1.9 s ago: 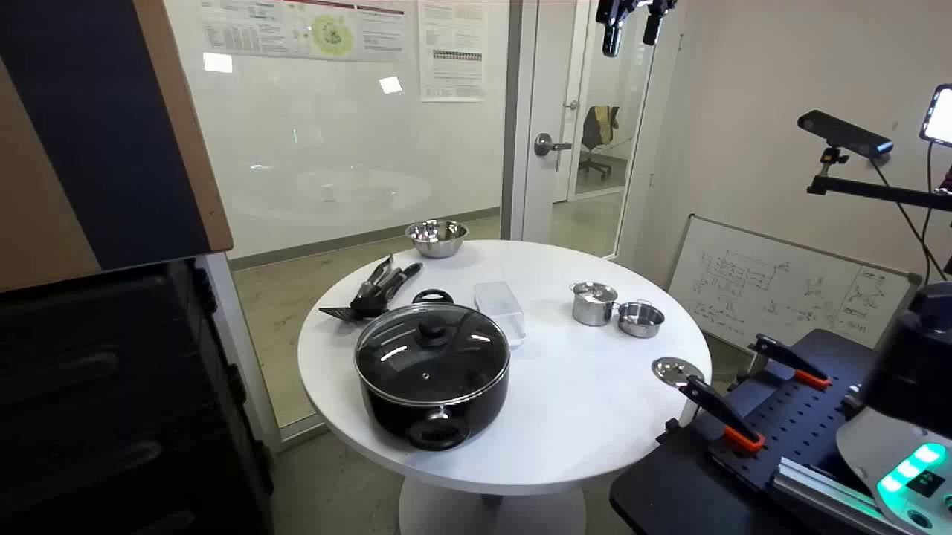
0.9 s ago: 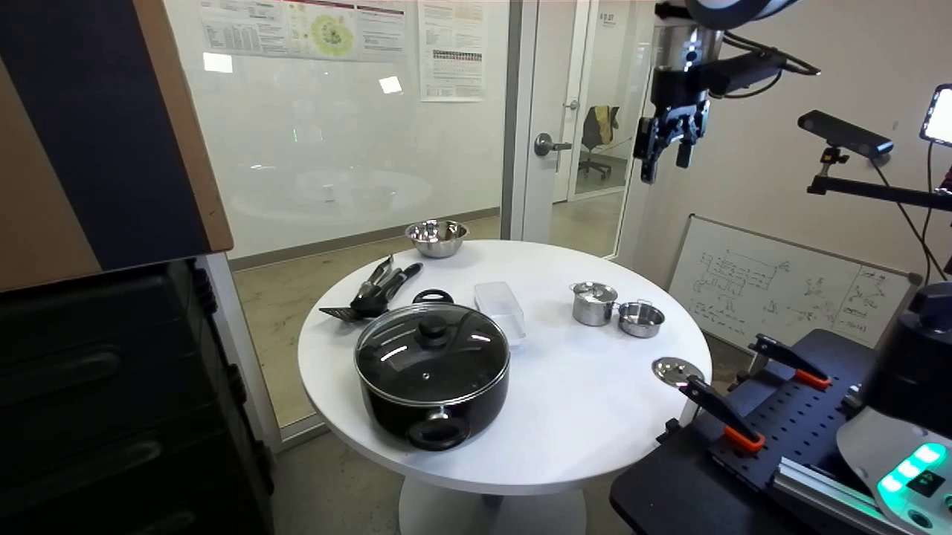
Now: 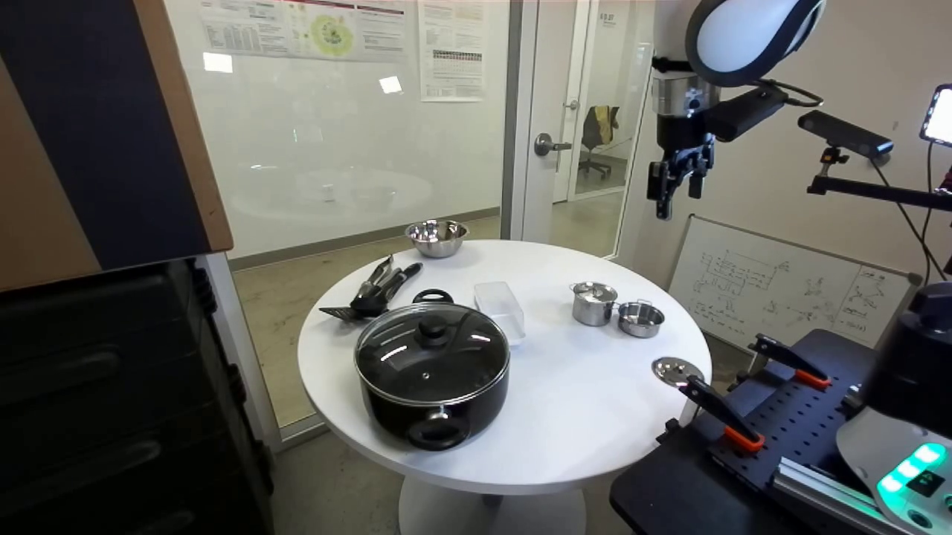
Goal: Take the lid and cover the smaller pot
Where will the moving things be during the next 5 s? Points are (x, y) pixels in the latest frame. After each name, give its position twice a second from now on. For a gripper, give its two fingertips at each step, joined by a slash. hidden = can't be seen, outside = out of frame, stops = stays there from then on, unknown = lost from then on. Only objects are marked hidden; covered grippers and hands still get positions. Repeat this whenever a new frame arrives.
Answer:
gripper: (693, 197)/(664, 218) (722, 226)/(692, 241) (722, 266)/(695, 282) (727, 303)/(703, 323) (734, 322)/(709, 343) (731, 321)/(706, 342) (720, 334)/(697, 355) (711, 342)/(687, 363) (702, 350)/(678, 370) (691, 358)/(671, 374) (682, 363)/(674, 369)

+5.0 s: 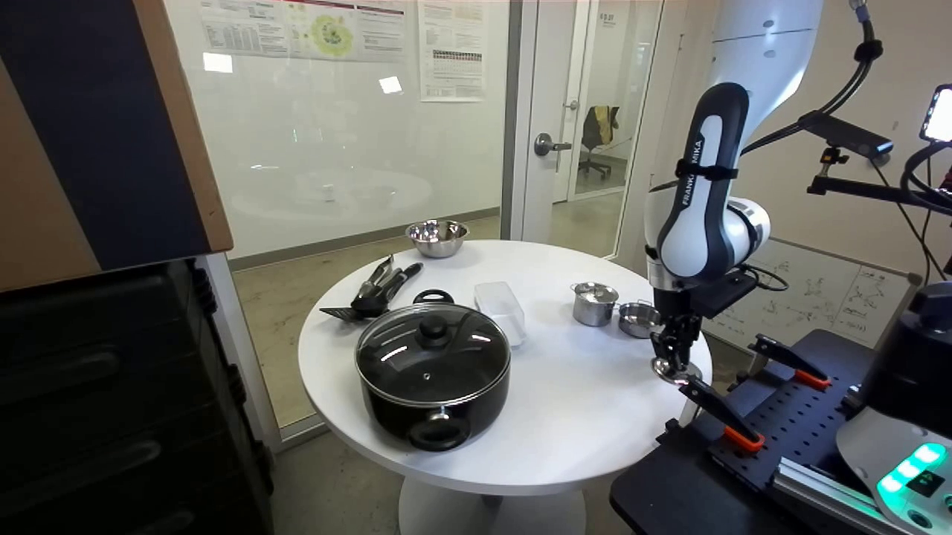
small steel lid: (677, 372) (678, 366) (681, 351) (678, 327) (664, 286) (659, 290) (645, 303) (638, 311) (639, 312) (644, 312) (648, 311)
gripper: (682, 363)/(674, 369) (682, 363)/(675, 368) (687, 350)/(681, 355) (686, 319)/(679, 323) (671, 279)/(663, 280) (667, 283)/(659, 285) (653, 298)/(645, 299) (641, 305)/(633, 307) (642, 306)/(634, 308) (651, 309)/(643, 311) (658, 304)/(650, 306)

